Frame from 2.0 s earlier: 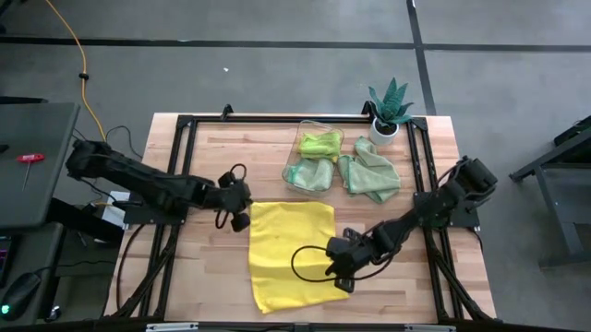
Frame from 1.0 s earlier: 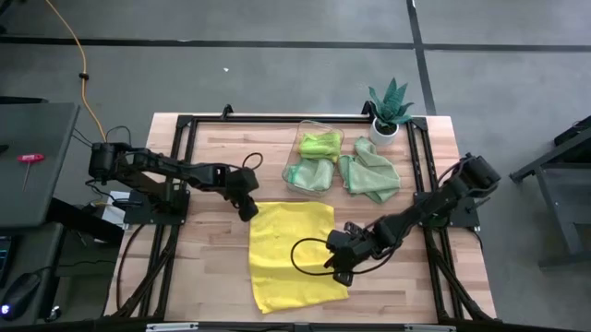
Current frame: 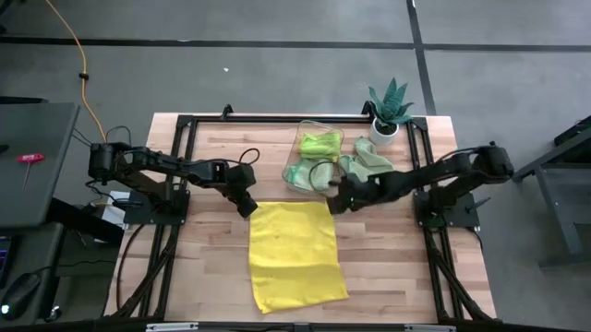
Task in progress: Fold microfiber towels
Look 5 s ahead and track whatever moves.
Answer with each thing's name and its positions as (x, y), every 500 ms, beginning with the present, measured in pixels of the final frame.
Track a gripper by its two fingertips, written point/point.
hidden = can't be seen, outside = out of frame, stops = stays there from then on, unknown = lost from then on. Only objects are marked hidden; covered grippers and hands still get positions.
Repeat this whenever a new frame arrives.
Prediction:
robot's right gripper: (331, 209)/(340, 207) (330, 208)/(339, 210) (327, 205)/(333, 207) (331, 210)/(333, 211) (325, 210)/(333, 213) (323, 206)/(331, 211) (319, 204)/(326, 210) (325, 201)/(325, 201) (327, 207)/(327, 207) (327, 216)/(327, 216) (327, 216)/(327, 216)

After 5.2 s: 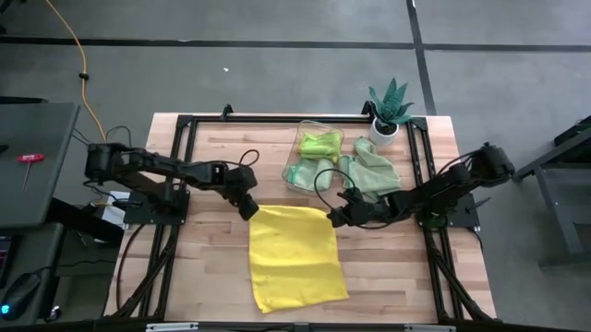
yellow microfiber towel: (295, 256) (297, 249) (301, 232) (303, 240) (303, 242) stops
robot's left gripper: (252, 205)/(252, 205) (260, 191)/(260, 191) (260, 184)/(260, 184) (259, 205)/(259, 205) (263, 235)/(263, 235) (262, 243)/(262, 245) (257, 228)/(257, 238) (268, 219)/(269, 227) (269, 205)/(272, 213) (267, 215)/(270, 222) (268, 217)/(268, 217)
robot's right gripper: (327, 217)/(327, 217) (334, 207)/(334, 207) (339, 189)/(339, 189) (341, 220)/(341, 220) (339, 250)/(339, 250) (340, 263)/(341, 261) (349, 258)/(354, 248) (344, 242)/(352, 239) (337, 231)/(343, 228) (337, 233)/(343, 230) (337, 228)/(344, 221)

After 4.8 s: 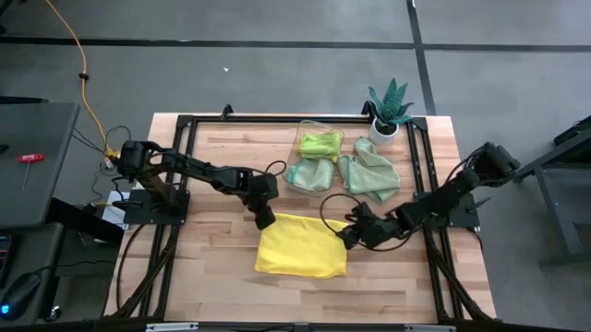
yellow microfiber towel: (303, 245) (301, 244) (301, 238) (302, 231) (302, 231) (301, 235) (300, 239) stops
robot's left gripper: (267, 216)/(269, 219) (268, 216)/(268, 217) (268, 216)/(268, 216) (270, 205)/(271, 205) (267, 200)/(267, 200) (260, 219)/(260, 219) (256, 232)/(256, 232) (257, 239)/(257, 240) (247, 243)/(247, 250) (258, 241)/(259, 248) (261, 228)/(264, 233)
robot's right gripper: (336, 234)/(342, 230) (341, 226)/(348, 219) (342, 229)/(346, 224) (346, 219)/(346, 219) (341, 215)/(341, 215) (349, 228)/(349, 228) (343, 241)/(343, 241) (340, 245)/(343, 242) (350, 241)/(356, 233) (351, 234)/(358, 233) (342, 233)/(349, 234)

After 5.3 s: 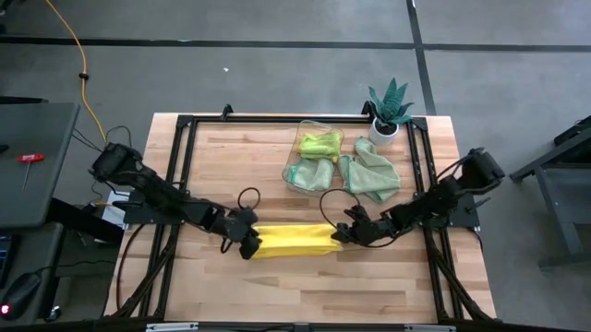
yellow microfiber towel: (296, 240) (311, 236) (326, 232) (324, 233) (312, 234) (307, 234) (306, 234) (306, 233) (306, 233) (302, 235) (301, 236)
robot's left gripper: (258, 235)/(262, 241) (258, 236)/(261, 242) (260, 221)/(262, 229) (269, 229)/(269, 230) (286, 233)/(286, 233) (287, 234)/(287, 234) (287, 233)/(287, 233) (279, 229)/(279, 229) (272, 227)/(272, 227) stops
robot's right gripper: (332, 238)/(338, 239) (327, 240)/(332, 240) (360, 229)/(360, 229) (354, 228)/(354, 228) (332, 231)/(332, 231) (304, 232)/(304, 232) (290, 228)/(297, 228) (307, 224)/(317, 220) (321, 230)/(331, 230) (314, 235)/(323, 235) (316, 235)/(318, 235)

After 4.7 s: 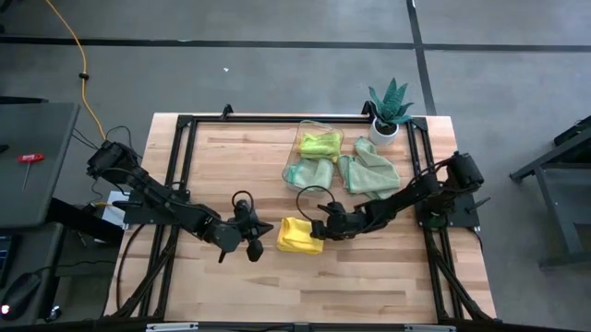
yellow microfiber towel: (300, 236) (302, 236) (303, 195) (301, 159) (290, 145) (282, 154) (277, 153) (292, 161) (307, 172) stops
robot's left gripper: (273, 227)/(273, 227) (263, 216)/(263, 216) (248, 196)/(248, 196) stops
robot's right gripper: (311, 236)/(320, 236) (316, 235)/(316, 235) (317, 203)/(317, 203) (314, 150)/(314, 150) (299, 147)/(299, 147) (291, 157)/(291, 157) (282, 148)/(282, 148) (297, 163)/(297, 163) (320, 170)/(320, 170) (318, 174)/(323, 174) (325, 160)/(335, 159)

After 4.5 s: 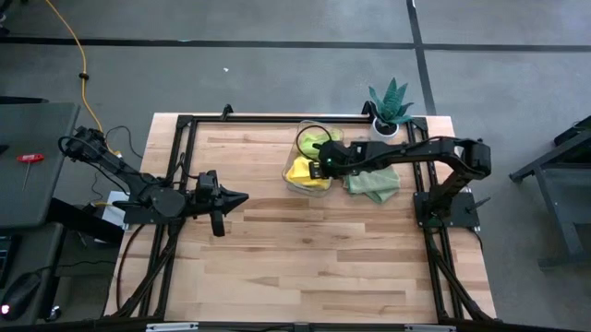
pale green microfiber towel: (370, 172) (370, 172) (370, 172) (370, 172) (370, 172) (370, 172) (370, 172) (370, 172) (361, 186) (333, 219) (297, 242)
robot's left gripper: (249, 197)/(249, 197) (249, 197)/(249, 197) (249, 197)/(249, 197) (247, 197)/(247, 197) (247, 197)/(247, 198) (247, 197)/(247, 197) (247, 197)/(247, 197) (247, 197)/(247, 197) (247, 196)/(247, 196) (250, 201)/(250, 201) (264, 233)/(264, 233)
robot's right gripper: (318, 174)/(323, 174) (325, 160)/(335, 159) (314, 164)/(315, 163) (319, 180)/(319, 180) (318, 160)/(318, 159) (357, 178)/(364, 176) (347, 165)/(357, 164) (347, 164)/(352, 163) (352, 171)/(352, 171) (322, 219)/(322, 219) (308, 210)/(308, 210)

